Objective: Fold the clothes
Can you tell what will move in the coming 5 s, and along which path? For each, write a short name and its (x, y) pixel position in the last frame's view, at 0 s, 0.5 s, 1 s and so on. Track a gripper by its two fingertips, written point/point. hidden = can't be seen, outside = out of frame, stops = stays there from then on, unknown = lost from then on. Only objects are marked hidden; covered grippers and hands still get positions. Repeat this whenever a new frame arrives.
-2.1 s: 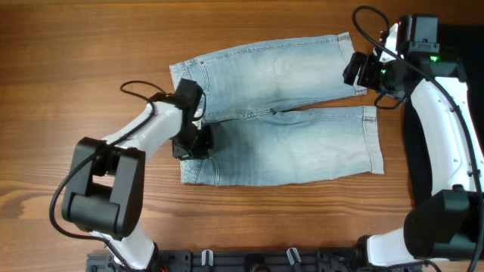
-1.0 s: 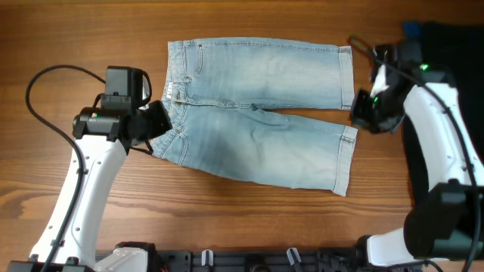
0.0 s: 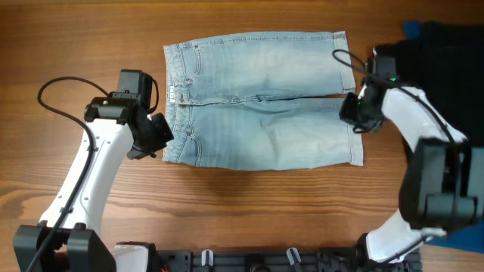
light blue denim shorts: (260, 102) (260, 102) (260, 102) (260, 102) (260, 102) (260, 102) (258, 104) (252, 110) (244, 104) (236, 93) (231, 87)
robot's left gripper: (158, 145)/(159, 144) (157, 148)/(174, 140) (156, 149)/(174, 140) (155, 149)/(175, 139) (158, 155)/(175, 145) (164, 166)/(176, 152) (170, 159)/(174, 155) (167, 171)/(167, 171) (159, 142)/(159, 142) (147, 105)/(147, 105) (132, 92)/(133, 92)
robot's right gripper: (347, 119)/(350, 120) (351, 146)/(366, 159) (352, 141)/(361, 158) (347, 149)/(354, 166) (351, 158)/(352, 160) (350, 156)/(353, 160) (350, 155)/(353, 161) (360, 152)/(361, 153) (372, 86)/(372, 86) (348, 60)/(348, 60) (325, 55)/(326, 55)

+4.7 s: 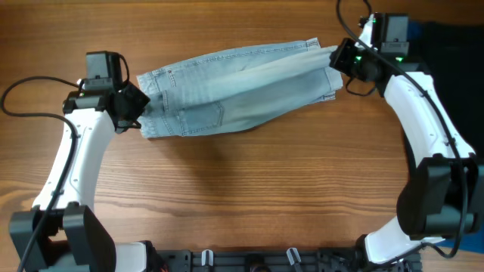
light blue denim shorts: (233, 89) (231, 87) (231, 85) (234, 86) (239, 91) stops
robot's left gripper: (135, 108)/(135, 108) (135, 90)/(135, 90) (129, 82)/(147, 65) (167, 72)/(167, 72) (164, 76)/(164, 76) (178, 67)/(178, 67) (184, 73)/(184, 73) (166, 54)/(170, 53) (155, 75)/(159, 74) (137, 86)/(142, 84) (169, 121)/(172, 120)
robot's right gripper: (333, 56)/(333, 56) (319, 52)/(320, 52) (302, 29)/(319, 36) (308, 74)/(308, 74) (315, 116)/(315, 117) (332, 79)/(332, 79) (314, 67)/(314, 67) (333, 67)/(335, 67) (319, 125)/(320, 125) (325, 99)/(325, 99) (284, 115)/(285, 115)

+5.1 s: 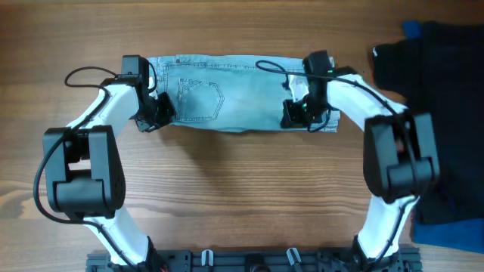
light blue denim shorts: (240, 92) (239, 92) (239, 92) (239, 92) (238, 91) (236, 89) (235, 88) (231, 86) (225, 82) (212, 72) (214, 84)
robot's left gripper: (169, 121)/(171, 121) (126, 107)/(140, 97) (135, 121)/(152, 108) (149, 108)/(171, 99) (155, 101)/(158, 100) (149, 97)/(154, 96) (138, 96)/(152, 93) (147, 94)/(148, 94) (135, 63)/(136, 62) (130, 44)/(132, 43) (131, 54)/(133, 54)
robot's right gripper: (283, 124)/(283, 124) (313, 108)/(318, 108) (322, 116)/(325, 116) (321, 117)/(323, 117) (320, 117)/(322, 117) (316, 118)/(318, 118) (314, 118)/(318, 118) (313, 117)/(317, 118) (277, 85)/(277, 86) (216, 105)/(216, 105) (216, 99)/(216, 99)

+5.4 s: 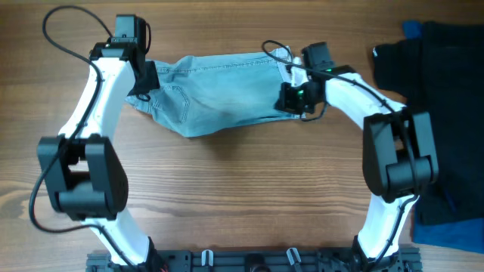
light blue denim shorts: (216, 92) (214, 93) (219, 94) (219, 94) (218, 93) (216, 90) (211, 83) (206, 76) (210, 75) (218, 77) (226, 79)
robot's left gripper: (138, 87)/(138, 87) (109, 107)/(142, 98) (116, 92)/(147, 79) (128, 105)/(152, 94) (146, 97)/(148, 96) (135, 69)/(139, 68) (148, 51)/(153, 50) (146, 46)/(151, 45) (149, 46)/(154, 45) (150, 48)/(154, 47) (176, 47)/(179, 46)
robot's right gripper: (278, 107)/(278, 107) (302, 108)/(302, 108) (311, 107)/(311, 107) (311, 107)/(311, 107) (311, 105)/(311, 105) (262, 76)/(262, 76) (207, 116)/(207, 116) (201, 116)/(201, 116) (202, 99)/(202, 99) (230, 73)/(230, 73) (307, 90)/(308, 90)

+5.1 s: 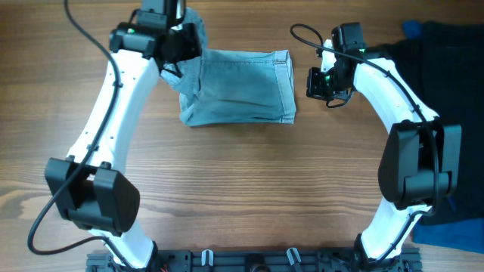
light blue denim shorts: (228, 79) (239, 82) (256, 82) (257, 82) (260, 82) stops
robot's left gripper: (187, 45)/(191, 44) (221, 49)/(226, 48) (240, 52)/(246, 51) (244, 53)/(249, 52) (262, 57)/(267, 56) (268, 60)/(274, 58) (284, 55)/(303, 51) (233, 61)/(238, 60) (229, 98)/(229, 98) (232, 97)/(233, 97) (223, 120)/(226, 119)
robot's right gripper: (310, 94)/(310, 94) (323, 101)/(323, 101) (315, 94)/(315, 94) (308, 101)/(308, 101) (308, 101)/(309, 101) (308, 101)/(309, 102) (314, 108)/(316, 109) (299, 85)/(299, 85) (293, 112)/(293, 112) stops

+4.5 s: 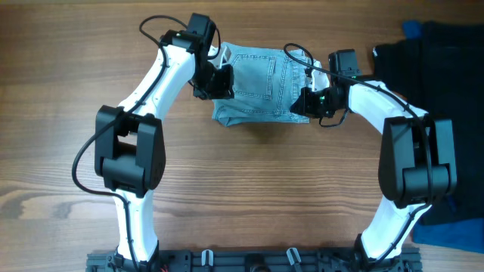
light blue denim shorts: (262, 85) (262, 85) (262, 85) (262, 85) (262, 85) (262, 84) (262, 85) (262, 83) (260, 71) (254, 68) (253, 68)
robot's left gripper: (231, 95)/(233, 95) (223, 120)/(227, 119) (216, 134)/(216, 134) (214, 100)/(215, 99) (220, 107)/(220, 107) (221, 107)/(221, 107) (227, 88)/(227, 88) (234, 127)/(236, 127) (186, 85)/(193, 83) (211, 56)/(211, 56) (264, 94)/(266, 94)
robot's right gripper: (293, 112)/(293, 112) (292, 112)/(293, 112) (292, 112)/(293, 112) (292, 111)/(292, 111) (300, 53)/(300, 53) (302, 65)/(303, 65) (368, 27)/(411, 36) (367, 31)/(409, 40) stops

